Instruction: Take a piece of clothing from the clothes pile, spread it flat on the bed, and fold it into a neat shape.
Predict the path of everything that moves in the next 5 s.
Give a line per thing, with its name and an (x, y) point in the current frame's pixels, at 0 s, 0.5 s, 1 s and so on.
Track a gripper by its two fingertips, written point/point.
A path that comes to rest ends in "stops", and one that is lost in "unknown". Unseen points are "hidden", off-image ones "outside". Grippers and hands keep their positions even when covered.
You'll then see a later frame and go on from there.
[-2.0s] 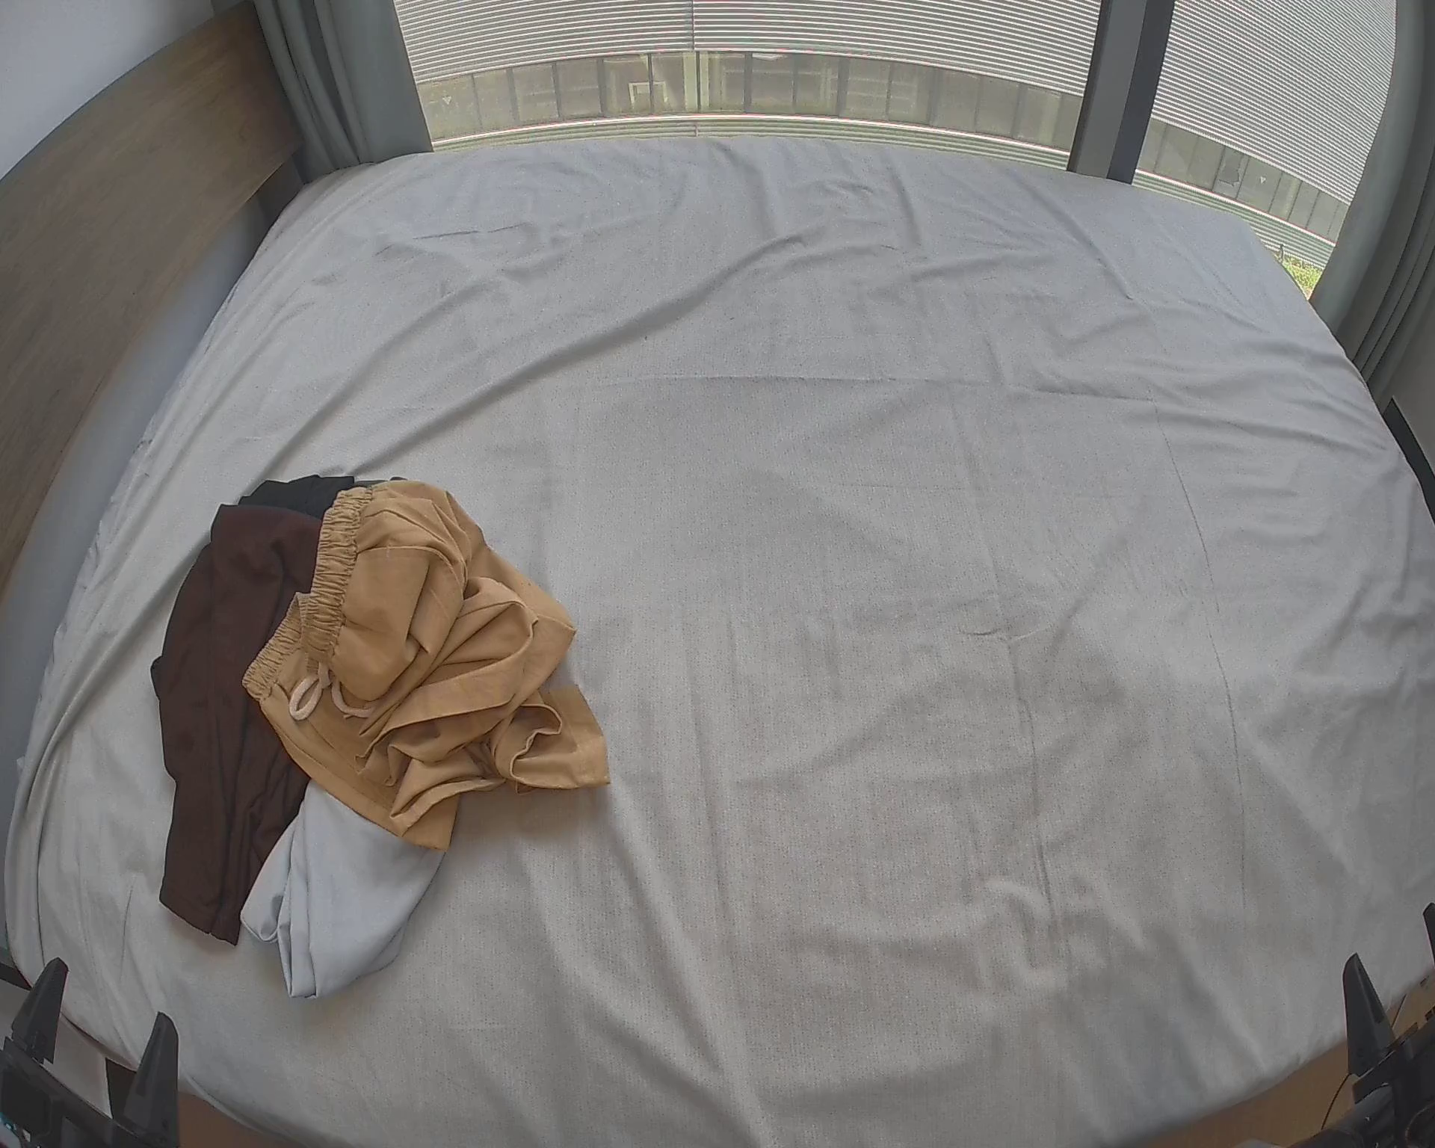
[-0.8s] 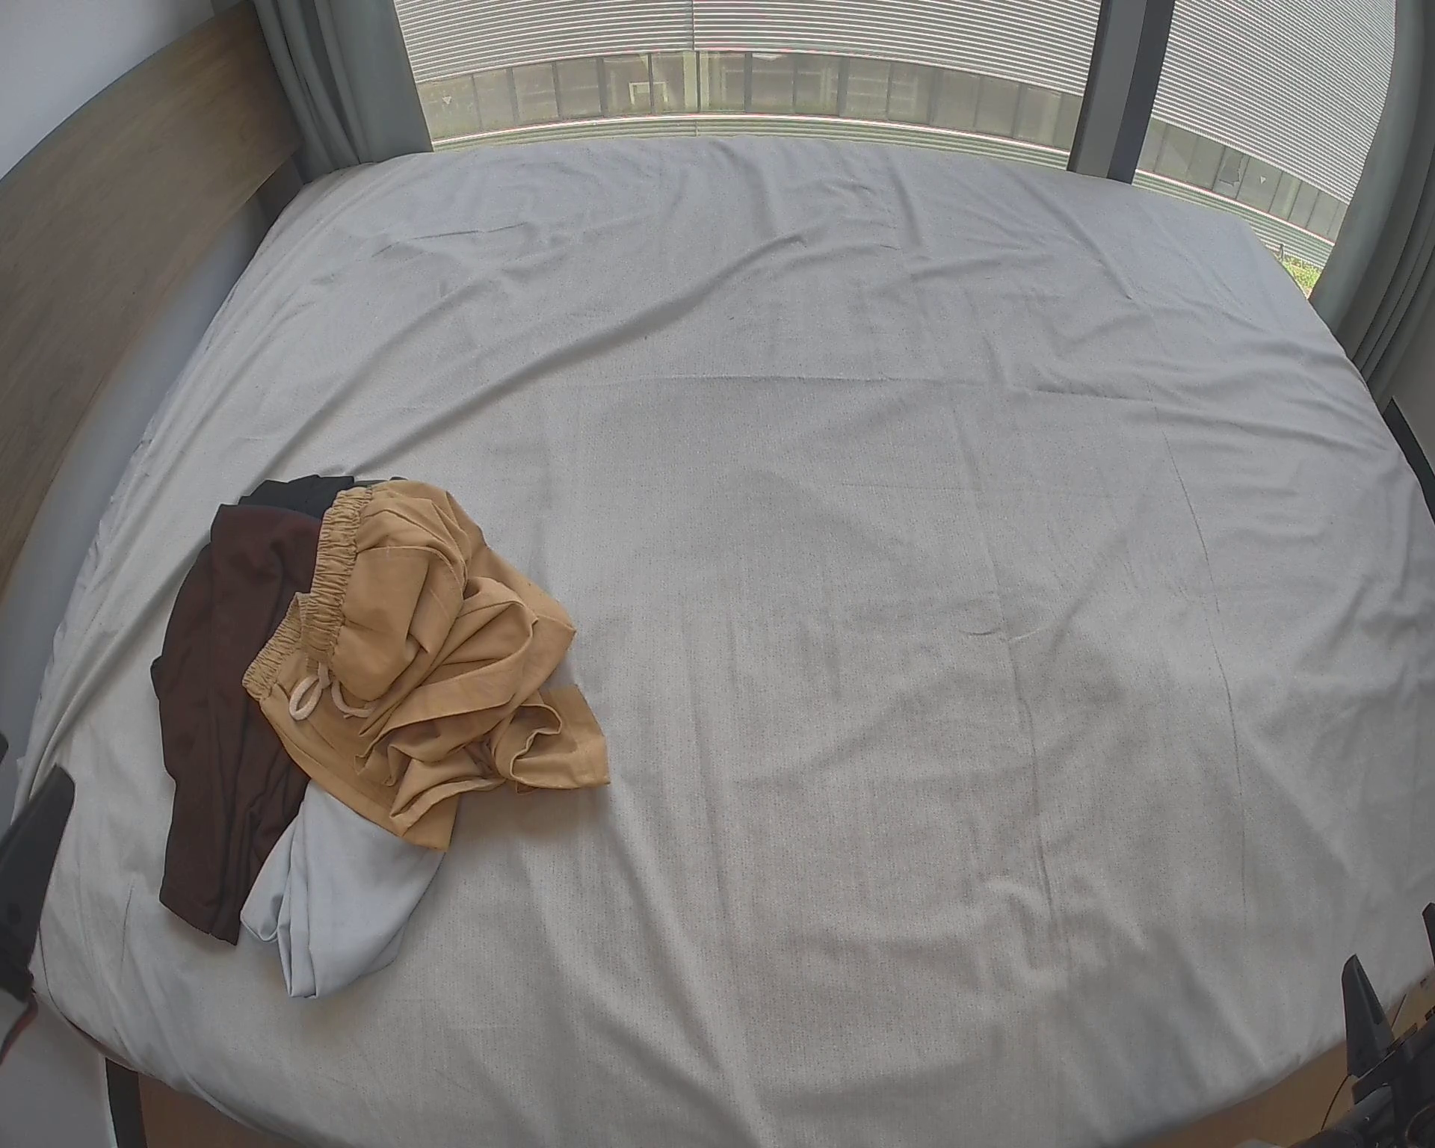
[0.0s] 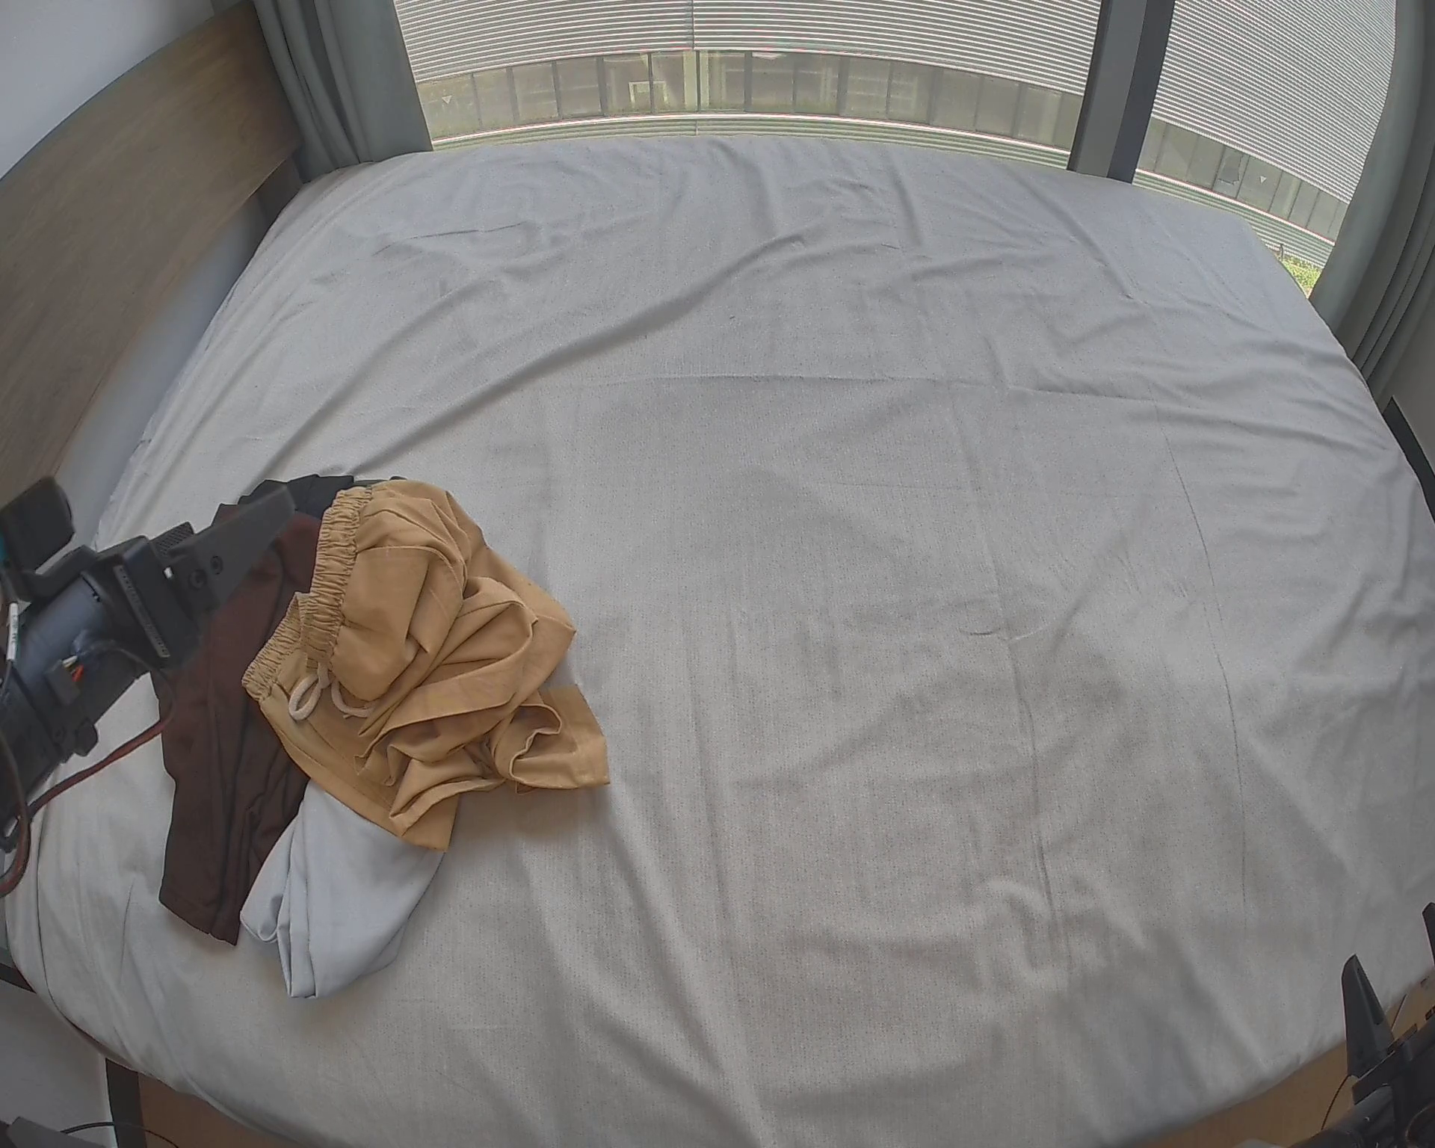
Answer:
tan drawstring shorts: (428, 666) (428, 666) (428, 666) (428, 666) (428, 666) (428, 666) (428, 666) (430, 664) (437, 655) (447, 647) (464, 644)
robot's left gripper: (187, 526)/(279, 496) (228, 526)/(315, 493) (259, 537)/(335, 491) (288, 549)/(359, 493) (316, 555)/(385, 504) (330, 554)/(398, 504) (364, 548)/(385, 534) (377, 517)/(381, 514) (407, 464)/(411, 460) (440, 431)/(444, 428) (482, 451)/(487, 449)

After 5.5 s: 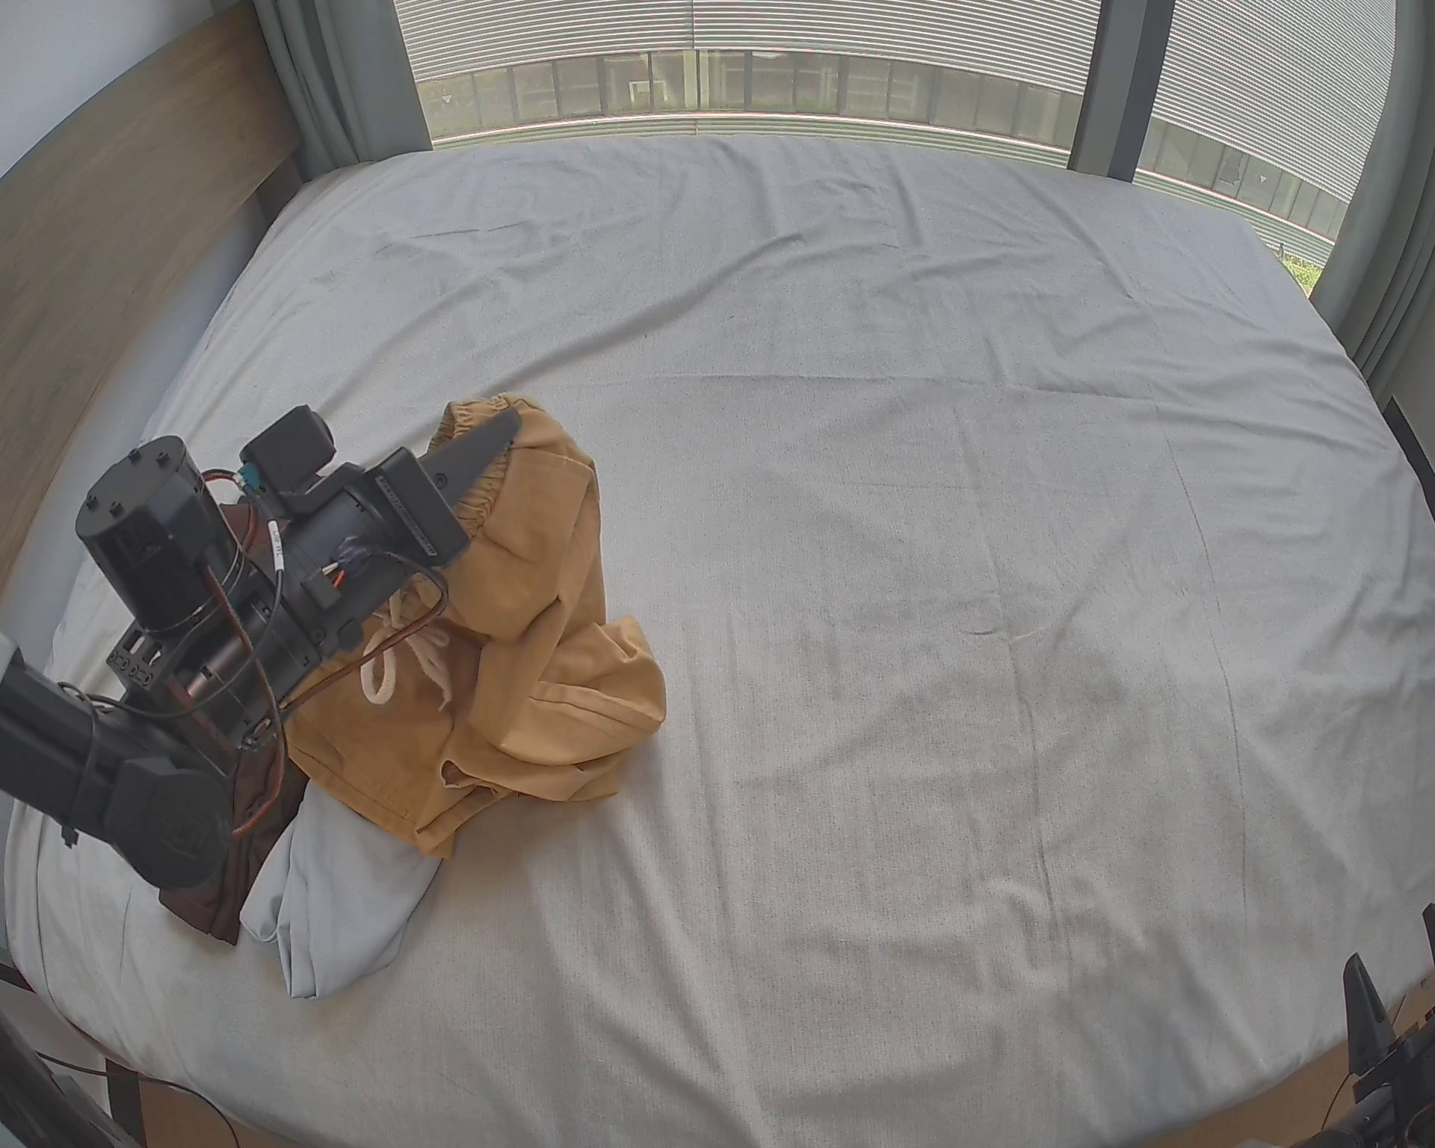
tan drawstring shorts: (480, 641) (510, 641) (592, 610) (680, 557) (697, 526) (715, 495) (707, 493) (692, 505) stops
robot's left gripper: (507, 418)/(512, 416) (601, 439)/(607, 437) (659, 350)/(663, 347) (681, 202)/(685, 196) (690, 65)/(692, 56) (725, 21)/(727, 11) (676, 120)/(678, 111) (676, 135)/(677, 127) (674, 143)/(676, 135) (664, 141)/(665, 134) (655, 139)/(656, 131)
robot's right gripper: (1360, 950)/(1431, 903) (1360, 950)/(1431, 904) (1360, 950)/(1431, 903) (1360, 950)/(1431, 903) (1360, 950)/(1431, 904) (1360, 950)/(1431, 904) (1360, 950)/(1431, 903) (1359, 951)/(1431, 903) (1366, 944)/outside outside (1388, 651)/(1416, 642)

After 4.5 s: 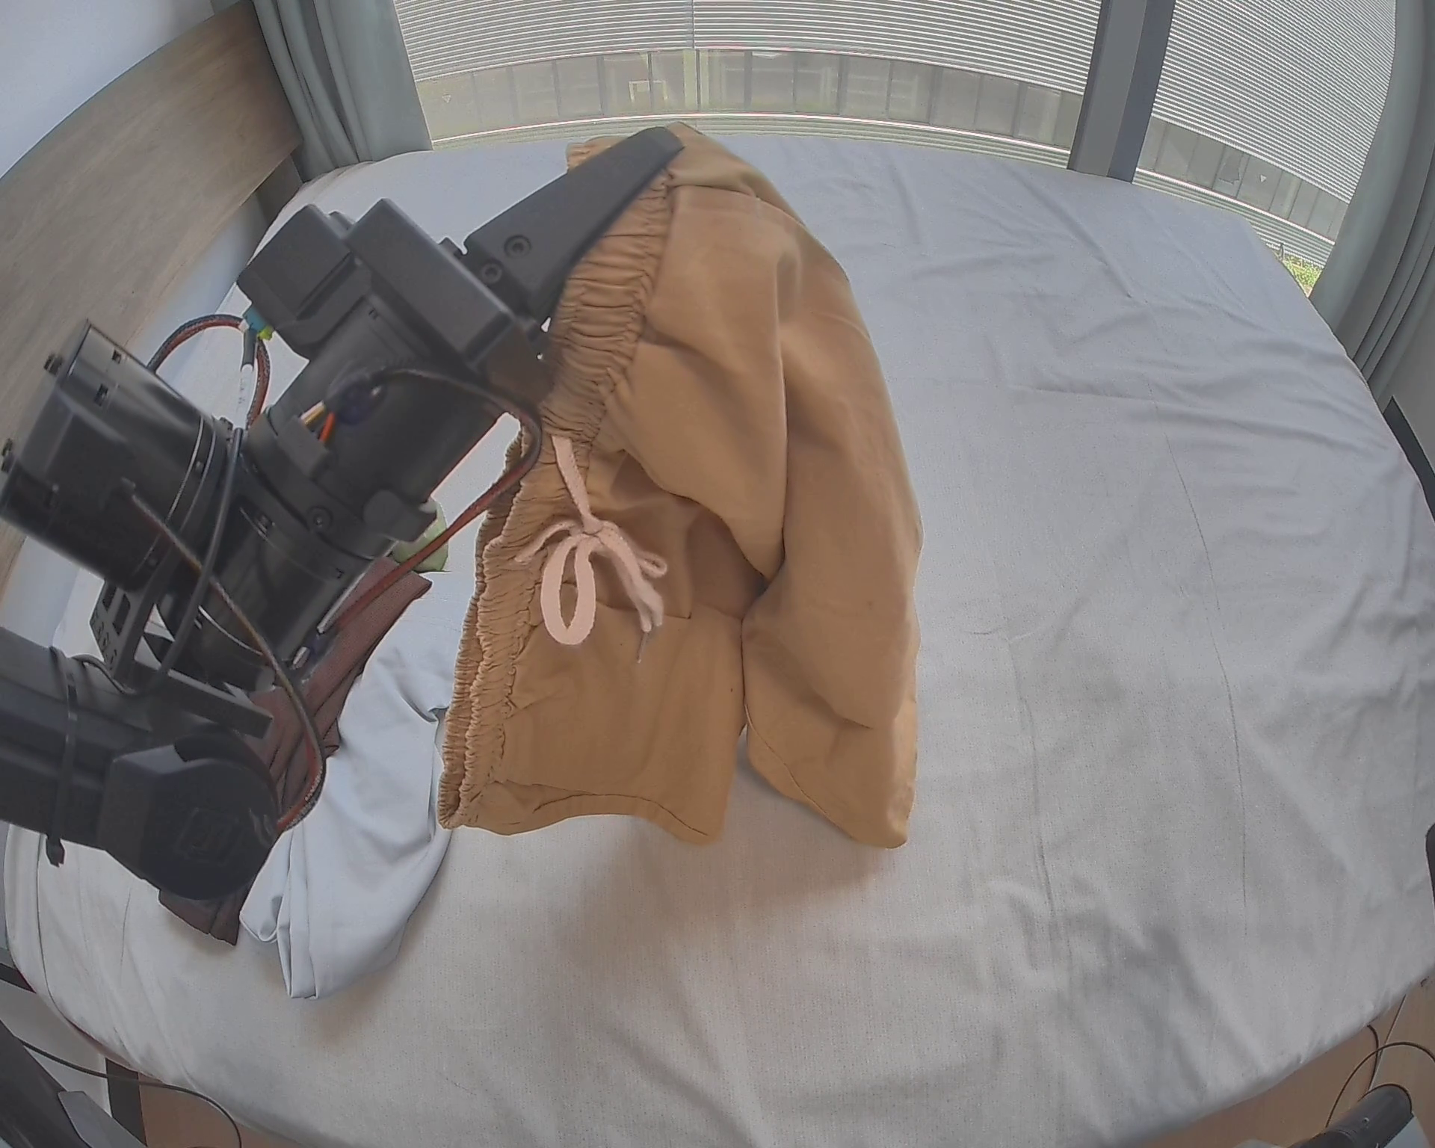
tan drawstring shorts: (686, 509) (682, 507) (675, 502) (664, 502) (659, 505) (657, 514) (657, 515) (657, 516) (655, 511) (664, 534) (706, 605)
robot's left gripper: (664, 141)/(665, 134) (655, 139)/(656, 131) (640, 132)/(641, 124) (618, 137)/(619, 129) (615, 142)/(616, 135) (610, 159)/(611, 152) (609, 161)/(611, 154) (608, 159)/(610, 152) (606, 153)/(607, 146) (593, 189)/(595, 182) (571, 352)/(574, 348)
robot's right gripper: outside (1388, 651)/(1416, 642) (1262, 537)/(1305, 554) (1118, 568)/(1181, 587) (1031, 625)/(1099, 637) (943, 681)/(1017, 685) (873, 751)/(951, 748) (835, 772)/(912, 765) (824, 755)/(879, 747) (904, 726)/(908, 726) (1011, 714)/(1014, 713)

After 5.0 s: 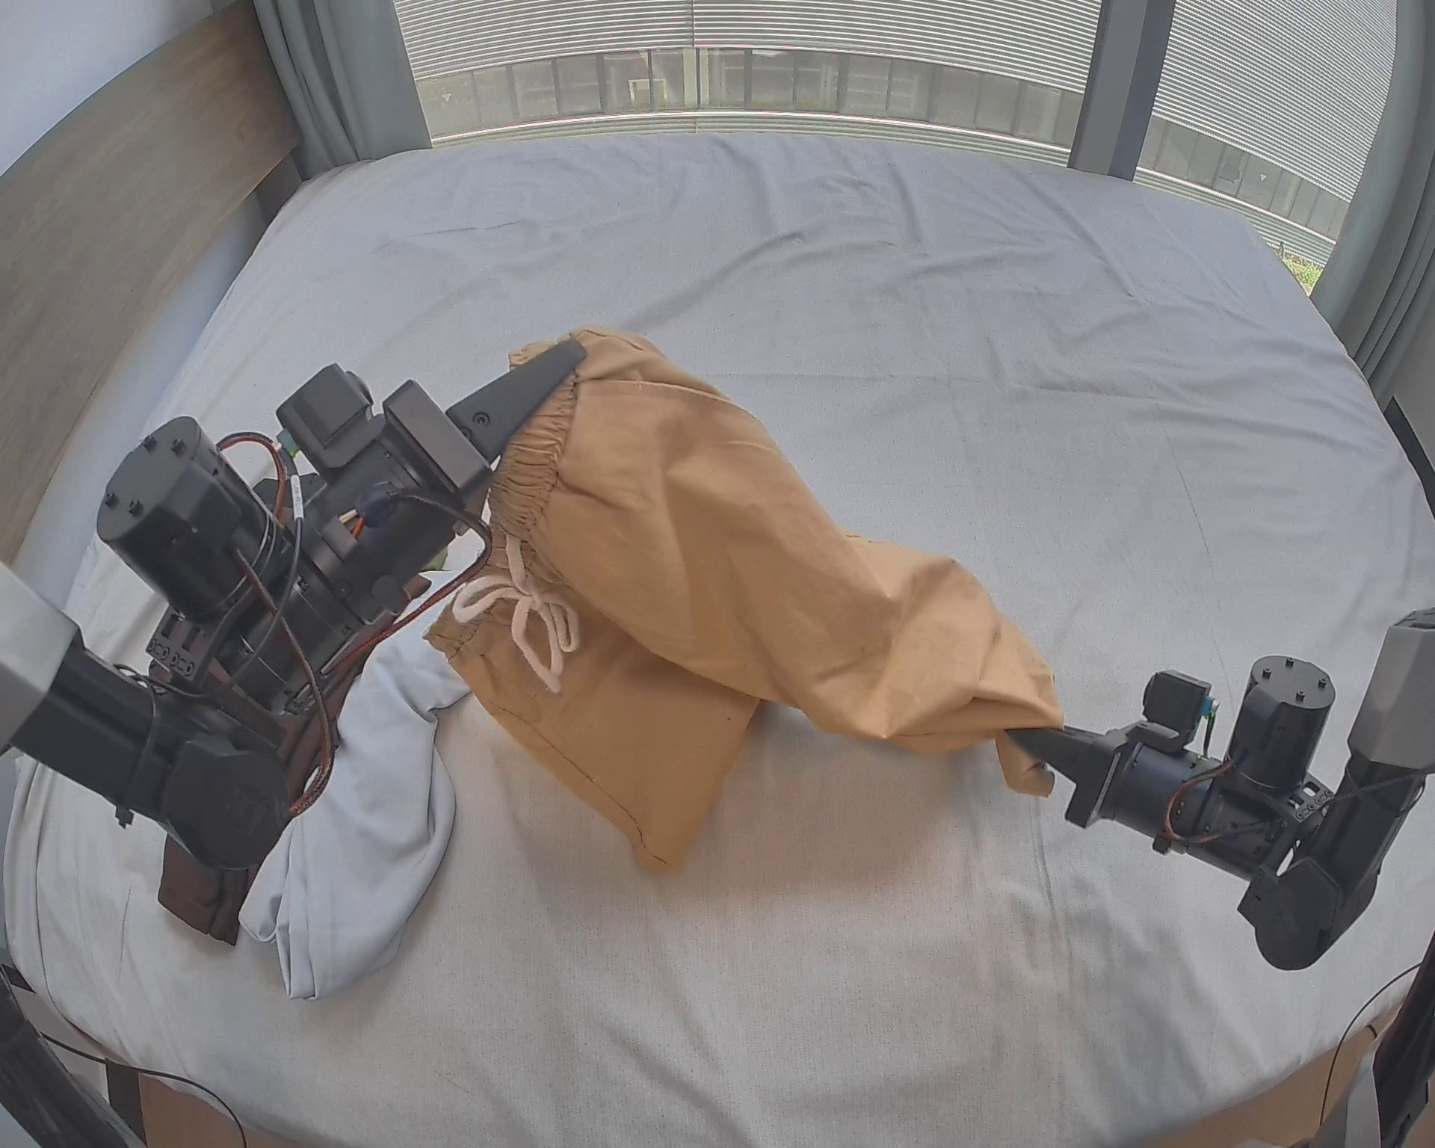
tan drawstring shorts: (706, 605) (731, 648) (728, 649) (724, 650) (709, 641) (709, 641) (711, 640) stops
robot's left gripper: (571, 352)/(574, 348) (576, 395)/(578, 391) (570, 398)/(573, 395) (570, 401)/(573, 398) (538, 387)/(541, 384) stops
robot's right gripper: (1011, 714)/(1014, 713) (988, 839)/(992, 837) (973, 861)/(1029, 828) (998, 696)/(1046, 704) (969, 714)/(1018, 724) (937, 710)/(984, 727) (970, 660)/(1009, 686) (994, 628)/(1030, 658) (979, 623)/(1012, 661) (956, 622)/(986, 661) (957, 615)/(979, 647)

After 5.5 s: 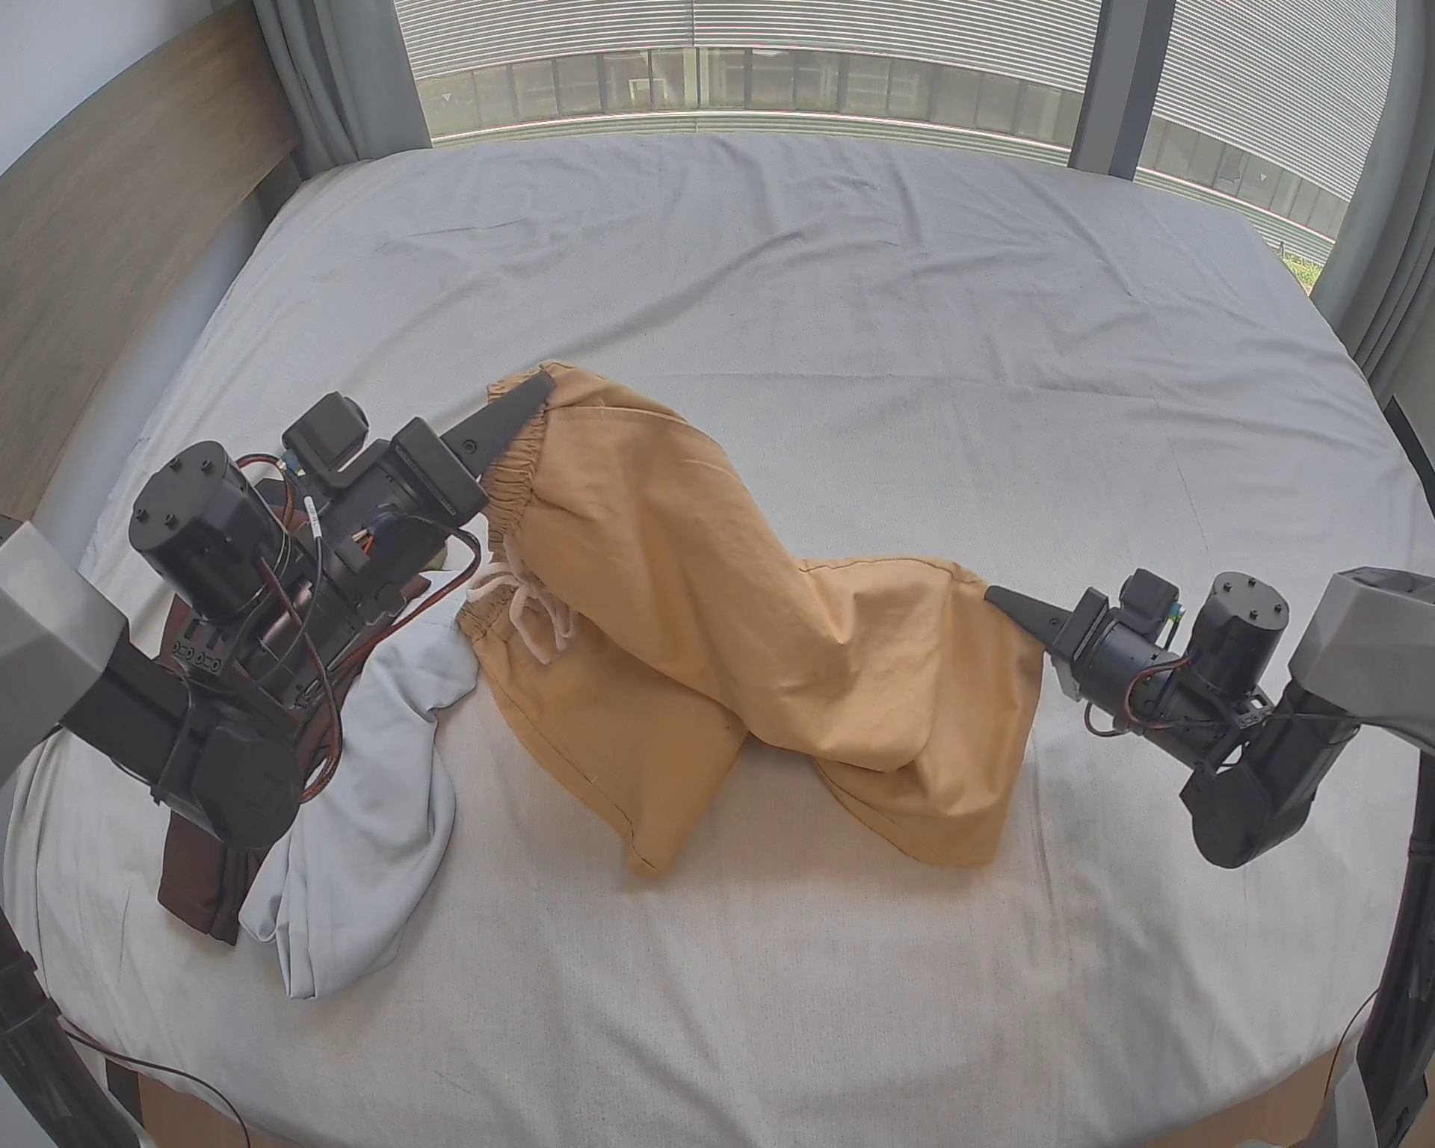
tan drawstring shorts: (720, 628) (749, 567) (747, 621) (724, 655) stops
robot's left gripper: (542, 383)/(545, 380) (535, 308)/(537, 304) (543, 367)/(546, 363) (549, 397)/(552, 394) (555, 410)/(557, 408) stops
robot's right gripper: (993, 586)/(994, 588) (1097, 501)/(1096, 503) (1075, 647)/(1075, 648) (997, 782)/(998, 782) (975, 774)/(1004, 783) (981, 752)/(1012, 765) (982, 728)/(1008, 744) (973, 721)/(997, 737) (947, 764)/(978, 771) (948, 746)/(984, 755) (960, 701)/(995, 716)

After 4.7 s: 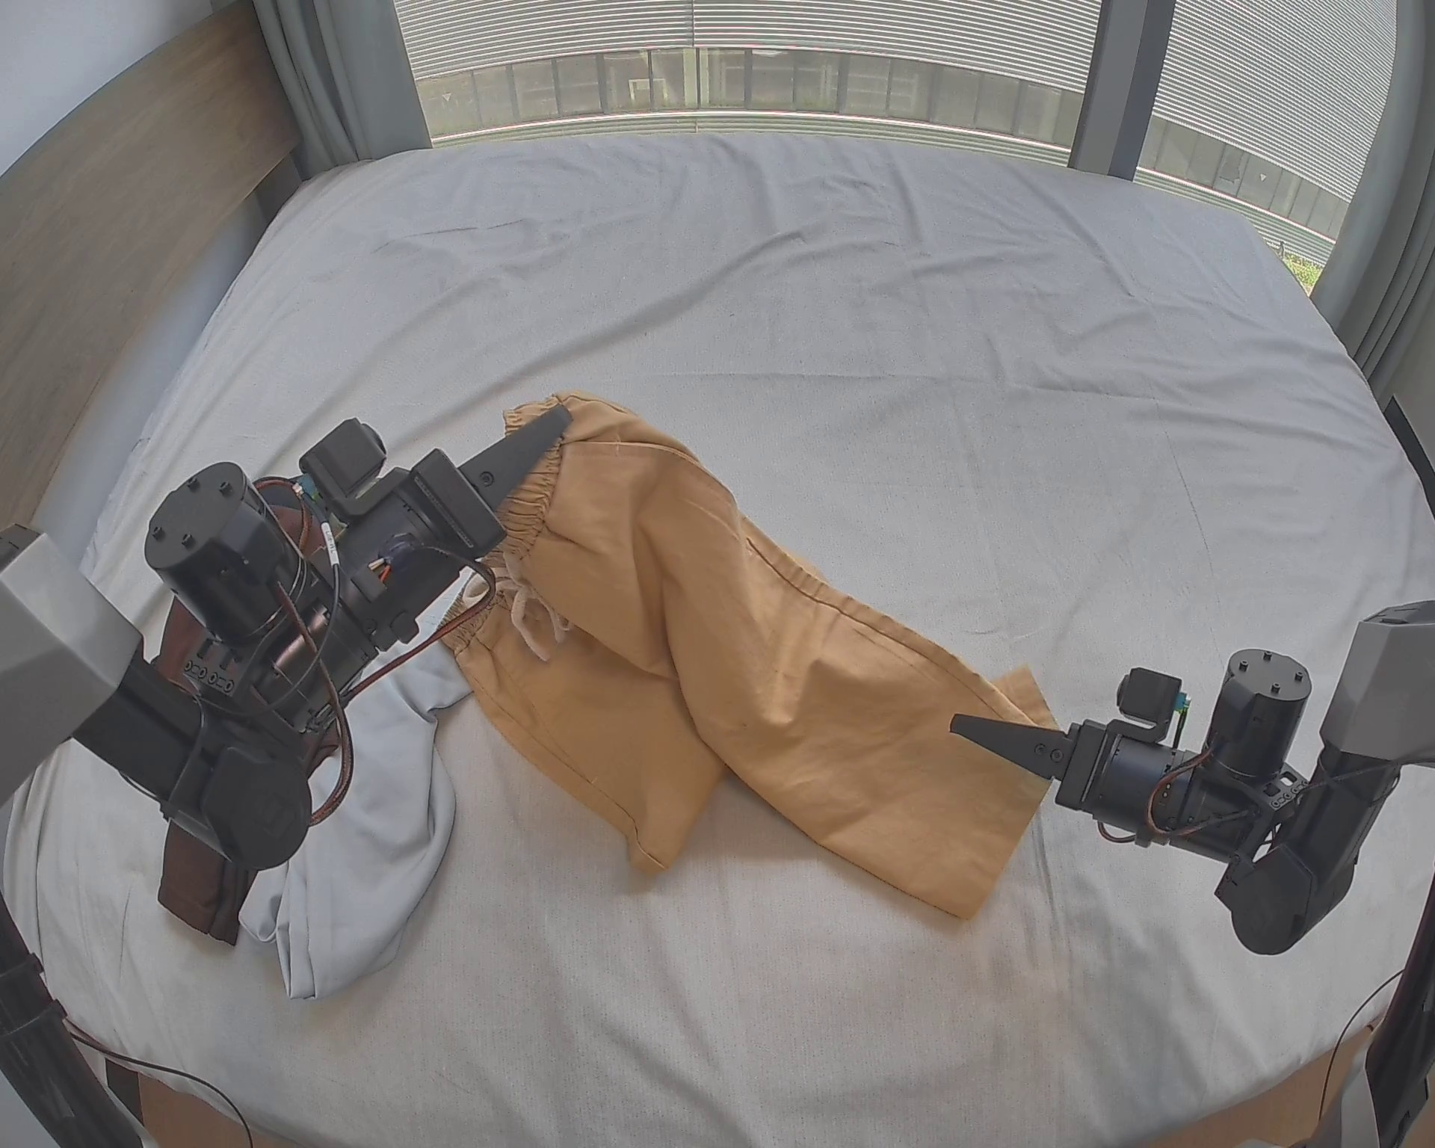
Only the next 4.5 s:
tan drawstring shorts: (722, 661) (722, 657) (722, 653) (737, 622) (751, 592) (761, 562) (762, 532) (761, 520) (759, 536) (756, 546)
robot's left gripper: (558, 416)/(561, 414) (558, 415)/(561, 413) (554, 405)/(556, 402) (510, 410)/(512, 408) (462, 414)/(463, 412) (425, 406)/(426, 404) (394, 373)/(394, 370) (387, 382)/(387, 379) (377, 400)/(378, 398) (383, 378)/(384, 375)
robot's right gripper: (958, 717)/(994, 732) (972, 706)/(984, 711) (990, 683)/(992, 684) (1069, 536)/(1070, 537) (1131, 452)/(1131, 454) (1170, 410)/(1170, 412) (1214, 363)/(1214, 366) (1245, 328)/(1245, 332) (1228, 359)/(1227, 362) (1184, 383)/(1184, 386)

